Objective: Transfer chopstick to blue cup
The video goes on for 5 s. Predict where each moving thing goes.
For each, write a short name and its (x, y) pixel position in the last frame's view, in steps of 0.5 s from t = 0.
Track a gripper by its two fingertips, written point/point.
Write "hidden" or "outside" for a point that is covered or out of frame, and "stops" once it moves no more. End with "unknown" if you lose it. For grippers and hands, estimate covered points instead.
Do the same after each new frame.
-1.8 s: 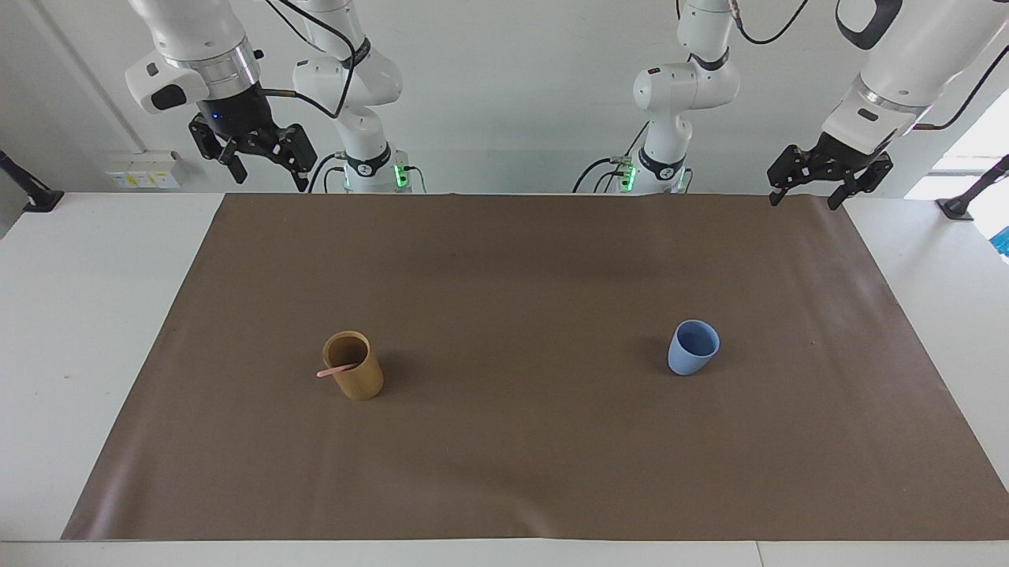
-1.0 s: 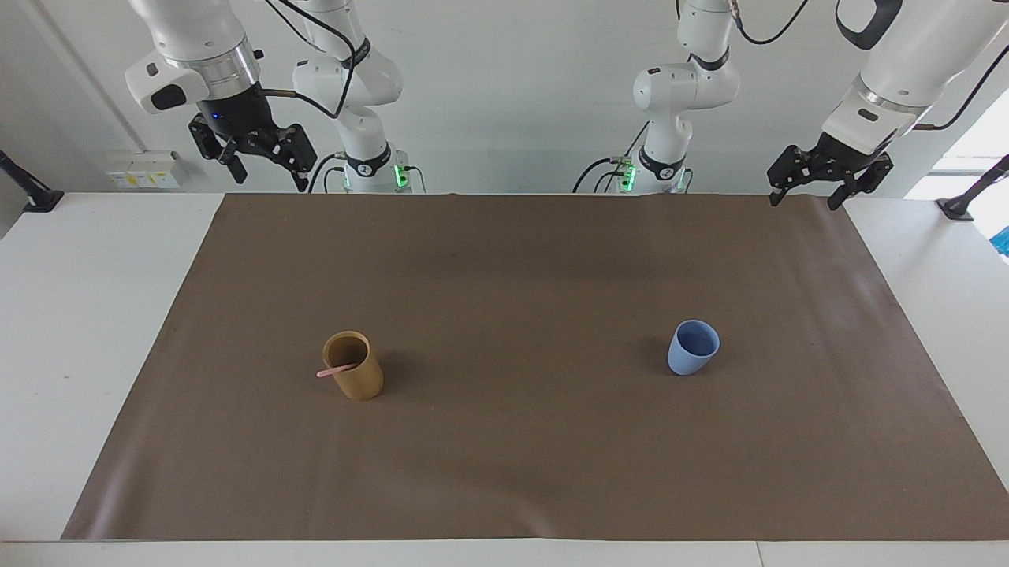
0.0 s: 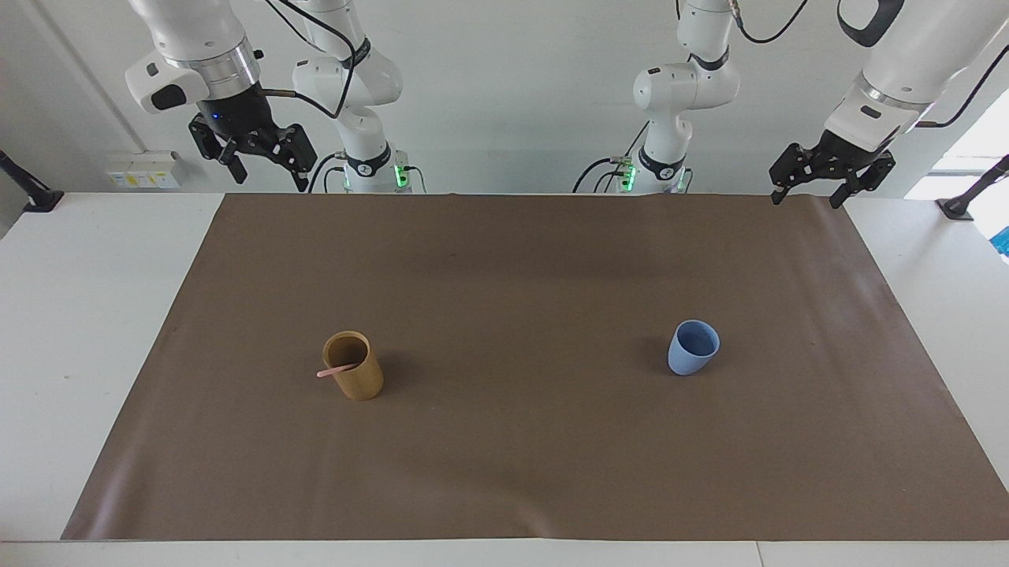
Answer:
blue cup: (692, 348) (692, 348) (692, 348) (692, 348) (692, 348) (692, 348) (692, 348) (692, 348) (692, 348) (702, 358) (639, 335)
robot's left gripper: (779, 201)/(834, 204) (782, 195)/(836, 197) (787, 179)/(842, 181) (776, 188)/(831, 191) (770, 215)/(823, 217) (794, 294)/(843, 289) (727, 341)/(770, 334) (702, 343)/(744, 336) (708, 355)/(728, 350) (724, 358)/(726, 357) (647, 330)/(650, 329)

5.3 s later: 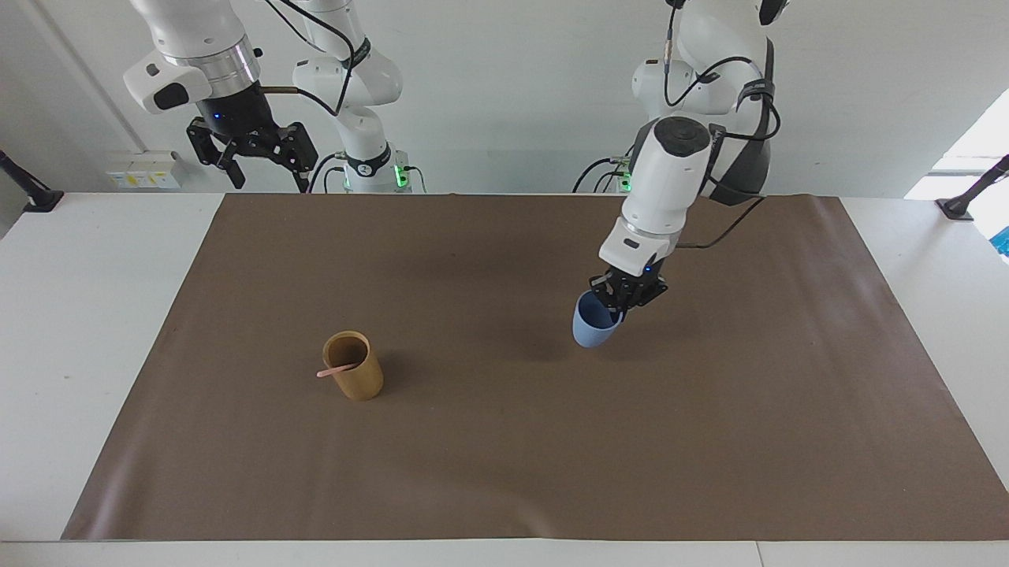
blue cup: (596, 320) (549, 323) (529, 323) stops
robot's left gripper: (593, 314)/(596, 314) (561, 326)/(564, 326) (546, 325)/(549, 325) (542, 327)/(554, 327) (573, 314)/(619, 309) (700, 275)/(754, 273) (759, 234)/(813, 237) (769, 194)/(826, 198) (776, 191)/(831, 194) (783, 188)/(837, 190) (784, 187)/(838, 188)
robot's right gripper: (243, 184)/(303, 188) (243, 184)/(303, 188) (243, 184)/(303, 188) (243, 184)/(303, 188) (243, 184)/(303, 188) (243, 184)/(303, 188) (235, 184)/(294, 189) (231, 220)/(291, 224) (263, 310)/(322, 311) (284, 367)/(339, 367) (313, 380)/(336, 380)

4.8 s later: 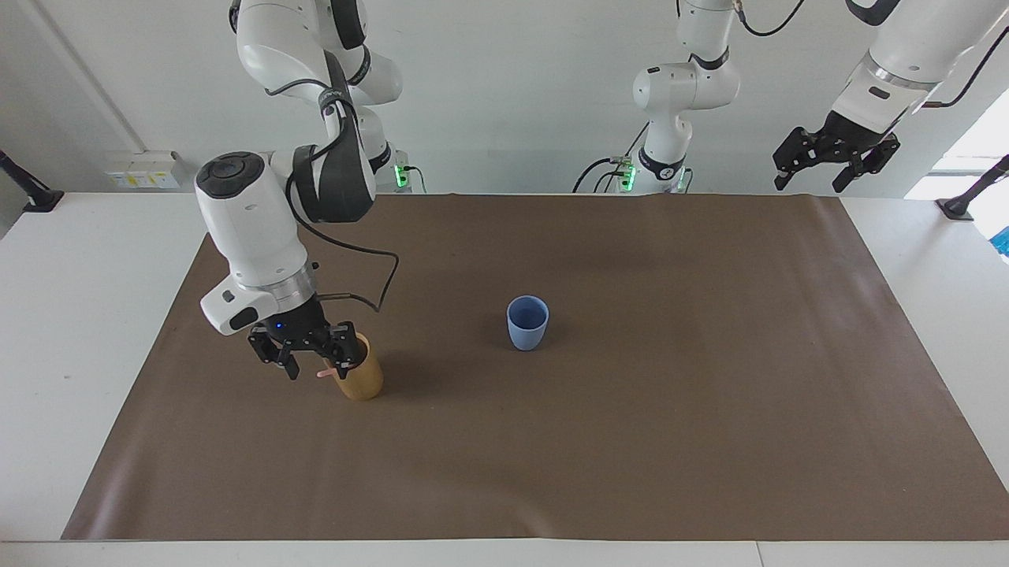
pink chopstick: (342, 369) (339, 364) (327, 334) (319, 305) (409, 280) (511, 287) (514, 290) (521, 293) (531, 294) (535, 317) (536, 326)
robot's right gripper: (302, 378)/(344, 377) (322, 380)/(327, 380) (305, 341)/(311, 341) (335, 279)/(341, 278) (481, 269)/(486, 267) (503, 285)/(508, 284) (516, 289)/(520, 287) (528, 292)/(533, 290) (522, 298)/(545, 290) (482, 293)/(536, 278) (366, 240)/(423, 236)

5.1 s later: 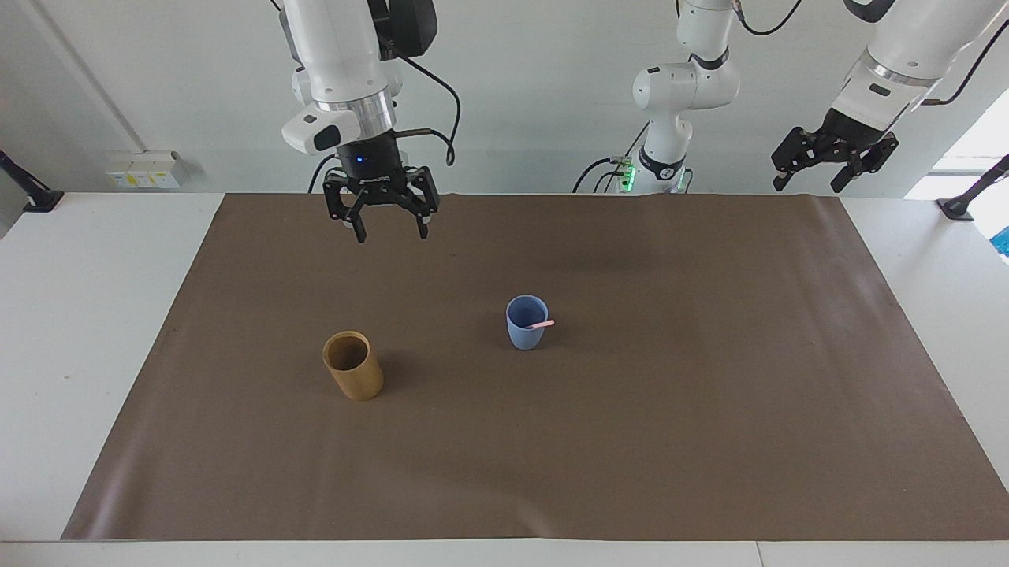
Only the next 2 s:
robot's right gripper: (339, 232)/(396, 232) (275, 209)/(329, 219) (258, 205)/(313, 216) (249, 207)/(306, 213) (257, 207)/(314, 211)

